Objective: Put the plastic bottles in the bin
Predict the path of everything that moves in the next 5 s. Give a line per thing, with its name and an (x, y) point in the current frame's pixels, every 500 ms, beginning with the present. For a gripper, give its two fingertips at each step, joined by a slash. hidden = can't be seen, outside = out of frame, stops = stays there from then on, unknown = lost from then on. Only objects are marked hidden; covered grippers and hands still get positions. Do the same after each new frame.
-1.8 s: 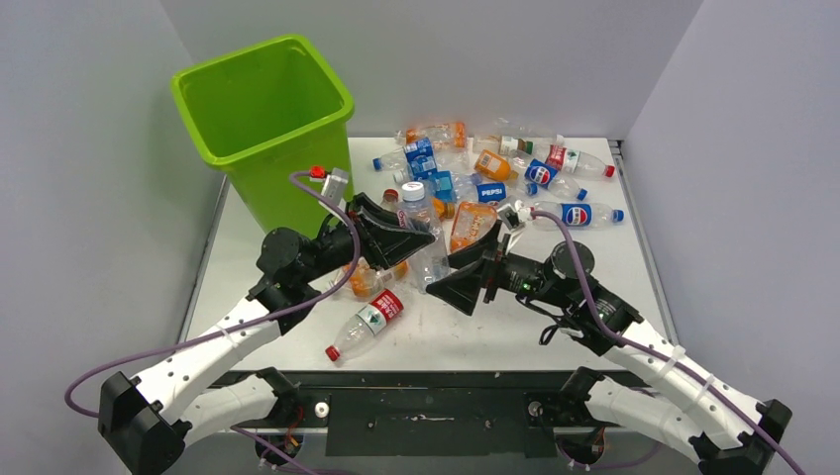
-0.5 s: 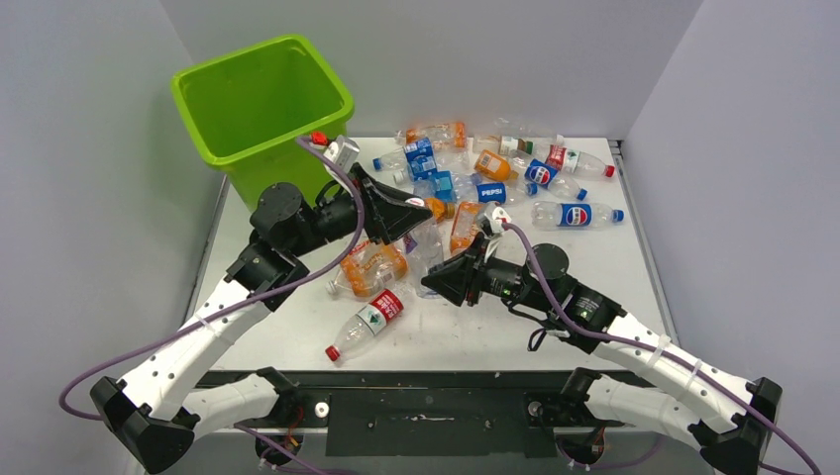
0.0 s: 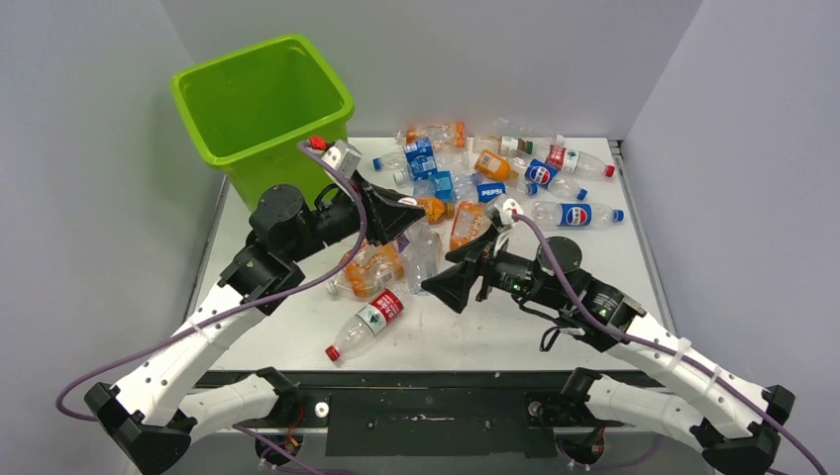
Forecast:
clear bottle with white cap: (417, 247) (339, 162) hidden hidden hidden hidden hidden hidden hidden hidden hidden
large orange-label bottle: (472, 235) (472, 235) (472, 235) (472, 235) (472, 235) (472, 235) (473, 234) (473, 230) (464, 233) (437, 253) (429, 261)
robot's left gripper: (414, 200)/(422, 207) (304, 116)/(319, 119) (198, 45)/(214, 37) (241, 55)/(292, 40) (331, 181)/(376, 192) (330, 248)/(366, 253) (333, 249)/(368, 253) (334, 250)/(369, 253) (346, 236)/(383, 249) (373, 225)/(397, 272) (402, 227)/(410, 278)
robot's right gripper: (423, 282)/(445, 255) (486, 269)/(514, 244) (476, 275)/(510, 266) (470, 276)/(505, 269) (467, 275)/(503, 272) (461, 273)/(496, 280) (462, 266)/(486, 273) (464, 266)/(475, 269) (471, 267)/(483, 266) (466, 281)/(476, 277) (459, 287)/(469, 282)

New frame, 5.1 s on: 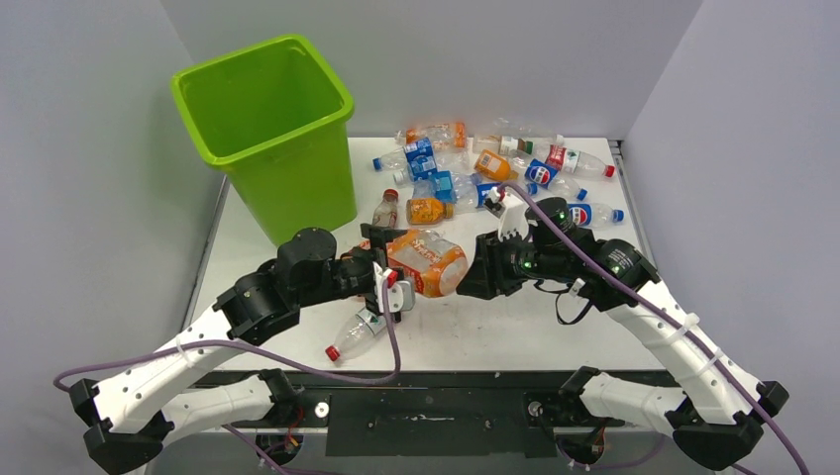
large orange-label bottle: (428, 262) (422, 261) (421, 258) (422, 254) (422, 251) (422, 255) (421, 259) (413, 252) (365, 182) (318, 112) hidden
robot's left gripper: (407, 233)/(412, 284) (428, 254)/(426, 301) (427, 254)/(432, 282) (402, 218)/(414, 241) (426, 236)/(421, 256) (421, 224)/(415, 258) (409, 189)/(413, 212) (420, 205)/(423, 212) (311, 99)/(323, 101) (234, 36)/(249, 30) (233, 36)/(284, 16)
robot's right gripper: (459, 288)/(469, 283) (450, 287)/(460, 283) (444, 278)/(471, 263) (458, 285)/(476, 253) (436, 285)/(441, 251) (426, 288)/(428, 266) (428, 289)/(434, 266) (426, 293)/(435, 265) (458, 278)/(481, 253) (474, 282)/(504, 273) (477, 287)/(510, 283)

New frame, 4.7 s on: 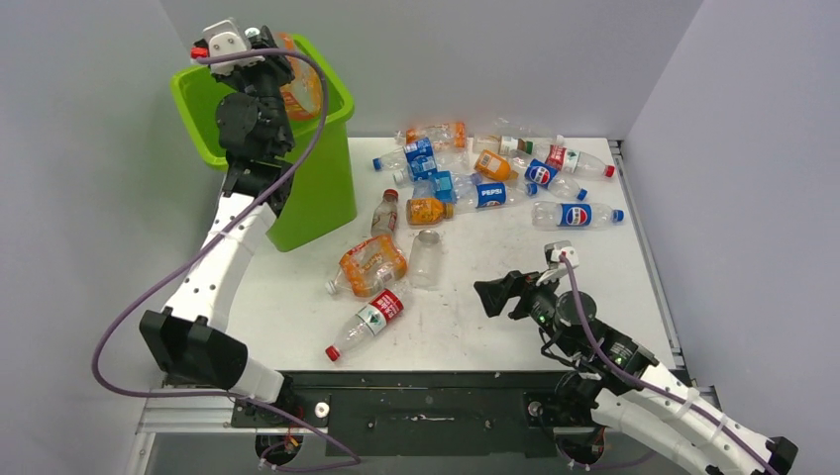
clear jar with silver lid: (425, 258) (425, 258) (425, 258) (425, 258) (426, 258) (431, 260) (449, 270) (465, 282) (463, 286) stops
robot's left gripper: (245, 33)/(261, 27) (252, 50)/(308, 35) (339, 230)/(378, 236) (320, 266)/(352, 271) (327, 269)/(359, 273) (326, 269)/(357, 273) (373, 265)/(398, 270) (417, 243)/(435, 254) (441, 244)/(463, 261) (454, 256)/(474, 275) (457, 254)/(476, 271)
robot's right gripper: (475, 283)/(508, 276) (474, 291)/(506, 286) (440, 293)/(472, 291) (421, 247)/(451, 254) (416, 255)/(447, 261) (420, 268)/(441, 271) (439, 283)/(456, 269) (456, 302)/(470, 283) (450, 306)/(465, 286) stops

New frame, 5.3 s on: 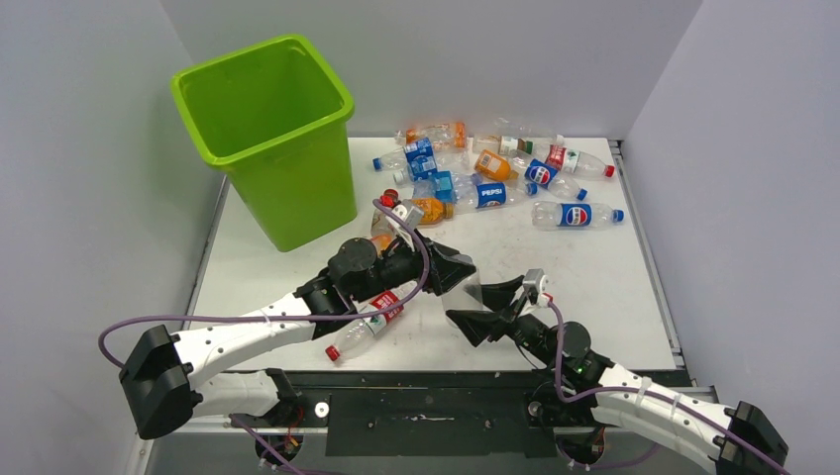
clear jar with silver lid: (461, 289) (453, 277) (331, 137) (261, 51) hidden hidden hidden hidden hidden hidden hidden
robot's left gripper: (462, 255)/(474, 266) (450, 244)/(464, 255) (329, 105)/(357, 113) (234, 4)/(266, 1) (267, 29)/(317, 28) (323, 160)/(370, 181) (313, 252)/(354, 260) (322, 267)/(358, 274) (324, 267)/(360, 274) (327, 283)/(362, 281) (335, 303)/(365, 297)
robot's right gripper: (448, 308)/(463, 287) (441, 299)/(461, 275) (449, 286)/(472, 271) (451, 291)/(477, 283) (453, 293)/(482, 283) (451, 286)/(484, 280) (439, 287)/(473, 285) (449, 250)/(483, 258) (410, 260)/(442, 262) (392, 293)/(423, 296) (383, 292)/(409, 301)

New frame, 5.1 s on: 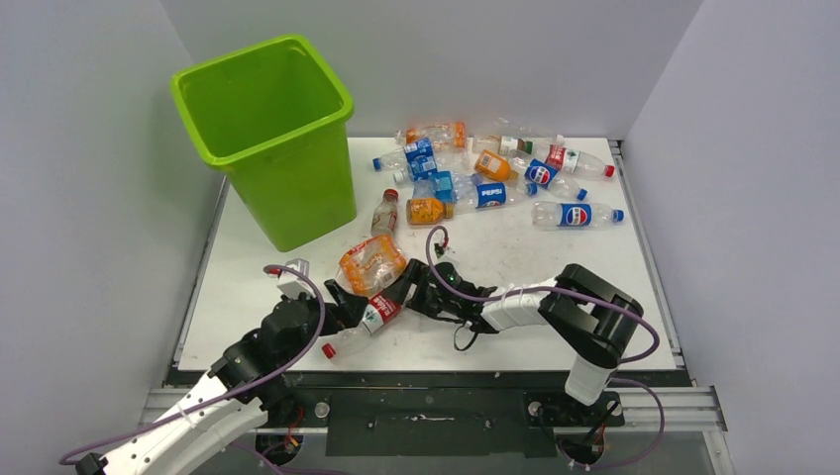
red-label water bottle with red cap: (366, 320) (397, 315) (431, 269) (439, 263) (442, 257) (444, 272) (445, 310) (441, 318) (446, 313) (449, 298) (450, 288)
robot's left gripper: (336, 305)/(366, 299) (339, 305)/(369, 298) (367, 289)/(377, 281) (384, 280)/(391, 277) (394, 271)/(395, 271) (381, 237)/(387, 242) (410, 308)/(410, 322) (421, 295)/(418, 311) (423, 290)/(419, 309) (409, 233)/(418, 270) (429, 222)/(436, 245)
robot's right gripper: (384, 294)/(405, 302) (422, 290)/(435, 296) (466, 260)/(476, 263) (472, 250)/(479, 252) (475, 248)/(481, 250) (487, 240)/(516, 232) (463, 299)/(481, 260) (454, 346)/(458, 307) (446, 345)/(448, 322) (447, 318)/(453, 298) (437, 310)/(443, 291)

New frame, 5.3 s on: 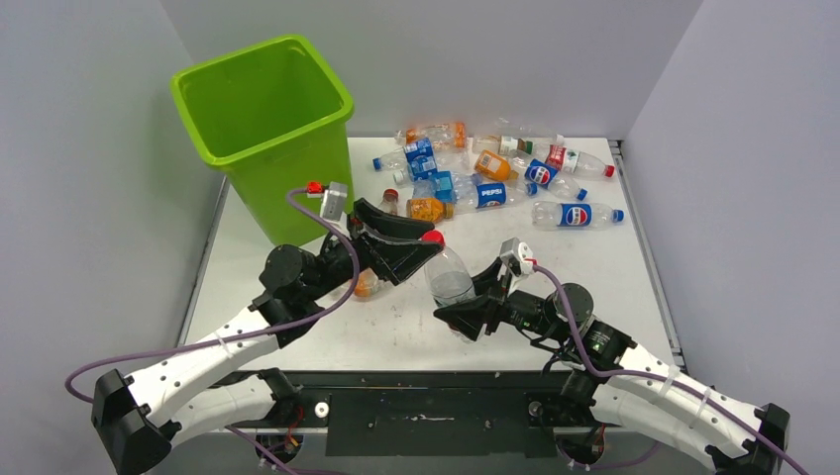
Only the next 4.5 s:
red-label water bottle with red cap: (450, 282) (431, 255) (353, 171) (270, 83) hidden hidden hidden hidden hidden hidden
crumpled orange-label bottle: (370, 268) (370, 268) (370, 268) (370, 268) (370, 268) (370, 268) (370, 268) (370, 268) (370, 269) (387, 277)
robot's left gripper: (433, 225)/(441, 242) (445, 239)/(448, 246) (311, 121)/(324, 123) (207, 31)/(222, 26) (199, 55)/(236, 32) (272, 69)/(328, 65) (346, 243)/(386, 257) (330, 260)/(369, 271) (316, 260)/(356, 267) (319, 262)/(359, 269)
robot's right gripper: (436, 309)/(443, 291) (431, 315)/(446, 284) (470, 283)/(490, 251) (487, 265)/(519, 255) (496, 261)/(532, 260) (491, 259)/(528, 261) (473, 257)/(511, 258) (419, 271)/(452, 268) (380, 246)/(411, 244) (395, 256)/(416, 257)

